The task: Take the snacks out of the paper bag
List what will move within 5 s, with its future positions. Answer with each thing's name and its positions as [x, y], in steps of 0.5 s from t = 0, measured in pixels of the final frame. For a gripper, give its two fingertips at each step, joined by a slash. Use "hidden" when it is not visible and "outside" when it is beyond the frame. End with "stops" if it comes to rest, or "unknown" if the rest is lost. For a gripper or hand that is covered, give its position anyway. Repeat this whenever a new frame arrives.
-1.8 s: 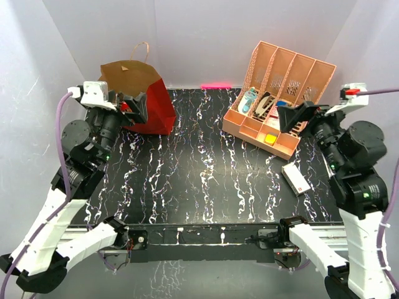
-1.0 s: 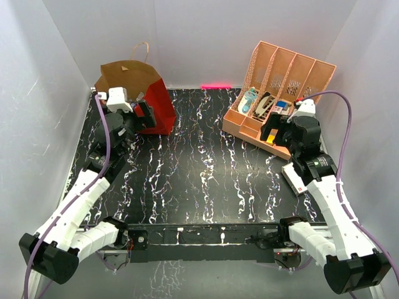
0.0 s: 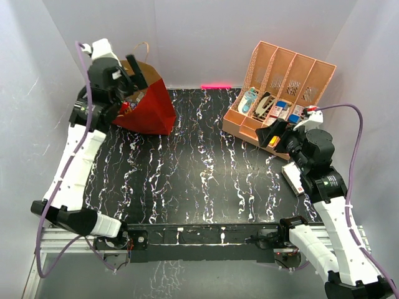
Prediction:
red paper bag: [137, 98] [137, 98] [137, 98] [137, 98] [136, 101] [131, 116] [126, 130] [123, 140] [124, 140] [123, 141] [152, 139]
silver snack packet: [140, 97] [140, 97] [140, 97] [140, 97] [138, 99] [130, 112] [123, 124] [118, 133] [118, 135] [119, 136] [169, 133]
red snack bag: [125, 108] [125, 108] [125, 108] [125, 108] [124, 110] [120, 122] [115, 134] [113, 143] [114, 144] [116, 146] [142, 139]
robot's left gripper: [117, 85]/[141, 77] [99, 109]/[112, 89] [103, 119]/[111, 99] [111, 112]/[114, 105] [118, 121]/[118, 121] [96, 143]/[96, 143] [71, 152]/[71, 152] [80, 140]/[80, 140] [82, 142]/[82, 142] [85, 139]/[85, 139] [91, 135]/[112, 120]
robot's right gripper: [258, 129]/[278, 132] [261, 129]/[282, 132] [263, 129]/[283, 132] [265, 128]/[286, 131] [261, 125]/[282, 129] [247, 125]/[265, 127] [214, 136]/[230, 135] [154, 121]/[170, 123] [149, 94]/[160, 98] [159, 102]/[159, 102] [189, 115]/[190, 115]

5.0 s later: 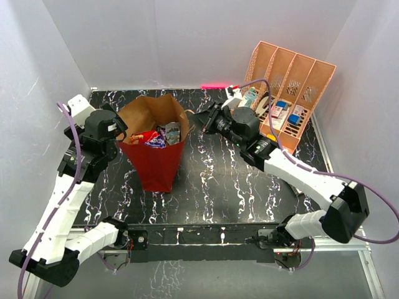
red paper bag: [153, 139] [156, 140] [163, 142] [169, 144] [170, 144] [159, 140] [154, 139] [160, 144] [159, 150] [162, 152] [163, 154]
silver snack packet: [172, 133] [173, 133] [181, 136] [188, 138] [189, 138] [177, 136] [166, 134] [170, 135] [175, 140] [178, 142] [179, 143]
red snack bag: [144, 138] [145, 138] [154, 141] [160, 142] [162, 143] [152, 140] [144, 139] [150, 143] [154, 148] [154, 151] [155, 152]
purple candy packet: [161, 131] [162, 132] [170, 134] [176, 135] [178, 135] [166, 131] [155, 127] [161, 129] [168, 133] [171, 135] [172, 136]
robot's left gripper: [91, 135]/[113, 120] [107, 124]/[132, 115] [91, 129]/[115, 117] [105, 130]/[121, 121] [122, 122]/[124, 121] [110, 110]/[110, 110] [119, 103]/[119, 103] [141, 110]/[141, 110] [144, 110]/[144, 110] [150, 119]/[150, 119] [155, 122]/[155, 122]
robot's right gripper: [190, 116]/[191, 116] [201, 122]/[202, 122] [212, 124]/[213, 124] [220, 126]/[221, 126] [221, 126]/[221, 126] [204, 131]/[204, 131] [182, 143]/[183, 143] [188, 165]/[189, 165] [170, 189]/[172, 188] [184, 184]/[191, 182] [201, 168]/[219, 160]

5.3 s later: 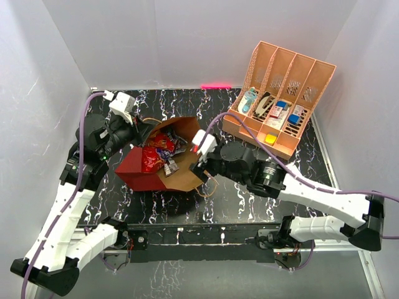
red paper bag: [162, 157] [166, 158] [165, 157] [165, 157] [163, 154] stops
silver snack packet: [180, 144] hidden hidden hidden hidden [196, 147] hidden hidden hidden [251, 166] [251, 166]
robot's left gripper: [155, 123]/[155, 123] [155, 126]/[155, 126] [155, 127]/[155, 127] [155, 127]/[155, 127] [149, 124]/[149, 124] [145, 122]/[145, 122] [142, 122]/[142, 122] [142, 121]/[142, 121] [142, 122]/[142, 122] [142, 122]/[142, 122] [145, 123]/[145, 123]
robot's right gripper: [191, 165]/[202, 147] [186, 155]/[185, 141] [182, 157]/[179, 146] [182, 153]/[181, 152] [189, 145]/[189, 145] [219, 145]/[219, 144] [248, 136]/[248, 136] [251, 149]/[252, 148] [245, 164]/[252, 157] [226, 157]/[239, 145] [198, 139]/[210, 125]

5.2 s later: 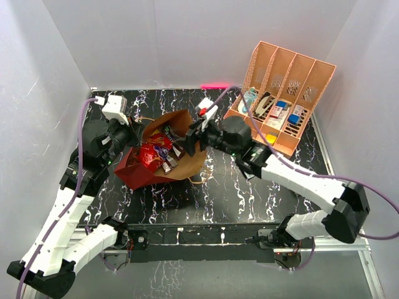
red paper bag: [162, 152] [162, 152] [162, 152] [159, 151] [155, 151] [146, 154] [144, 154] [143, 154] [139, 152] [138, 147] [143, 151]
red snack bag: [154, 152] [153, 153] [151, 154] [150, 152] [147, 147] [141, 138] [139, 126] [140, 105] [174, 79] [211, 86] [208, 103]
purple candy packet: [173, 137] hidden hidden hidden hidden hidden hidden [139, 141] [138, 141] [141, 138] [145, 141]
robot's left gripper: [145, 124]/[145, 124] [145, 124]/[145, 124] [145, 124]/[145, 124] [135, 121]/[135, 121] [127, 115]/[127, 115] [111, 113]/[111, 113] [109, 116]/[109, 116] [108, 116]/[108, 116] [115, 110]/[115, 110] [116, 90]/[116, 90] [125, 124]/[125, 124]
robot's right gripper: [177, 140]/[189, 126] [154, 149]/[169, 137] [151, 144]/[159, 137] [152, 136]/[152, 135] [147, 128]/[148, 128] [139, 116]/[140, 115] [135, 97]/[135, 97] [140, 79]/[141, 79] [176, 45]/[177, 44] [216, 61]/[217, 61] [214, 82]/[215, 82]

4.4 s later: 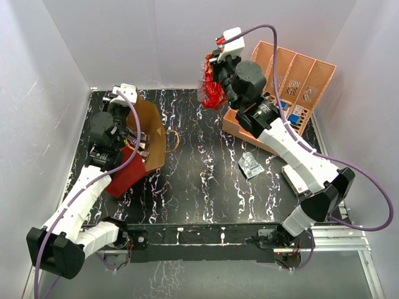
red paper bag: [137, 146] [142, 150] [143, 157] [142, 166] stops
red snack bag: [212, 83] [209, 100] [200, 113] [195, 129] [198, 145] [204, 152] [210, 157] [213, 158] stops
purple candy packet: [140, 137] [144, 140] [149, 147] [151, 153] [150, 151] stops
robot's left gripper: [114, 92]/[114, 92] [124, 116]/[124, 116] [127, 141]/[127, 141] [132, 152]/[132, 152] [128, 142]/[128, 142] [125, 140]/[125, 140] [127, 140]/[127, 140] [125, 139]/[125, 139] [126, 139]/[126, 139] [126, 139]/[126, 139] [123, 140]/[123, 140]
robot's right gripper: [214, 53]/[215, 53] [215, 81]/[216, 81] [207, 90]/[207, 89] [208, 114]/[209, 114] [214, 143]/[215, 143] [233, 129]/[233, 129] [231, 158]/[233, 158] [228, 150]/[247, 149] [218, 155]/[235, 147] [169, 198]/[173, 174] [156, 179]/[154, 159]

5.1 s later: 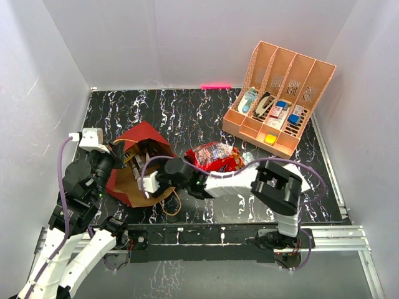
purple candy packet: [150, 150] hidden hidden hidden [153, 160] [193, 177] hidden hidden hidden hidden [253, 188]
robot's left gripper: [123, 140]/[123, 140] [125, 140]/[125, 140] [125, 139]/[125, 139] [125, 139]/[125, 139] [125, 139]/[125, 139] [125, 137]/[125, 137] [130, 137]/[130, 137] stops
robot's right gripper: [153, 176]/[150, 157] [149, 172]/[145, 156] [148, 161]/[147, 155] [148, 160]/[148, 160] [158, 162]/[159, 161] [193, 174]/[193, 173] [239, 186]/[239, 186] [246, 175]/[247, 175] [253, 172]/[254, 173] [263, 167]/[273, 175] [248, 162]/[263, 167]

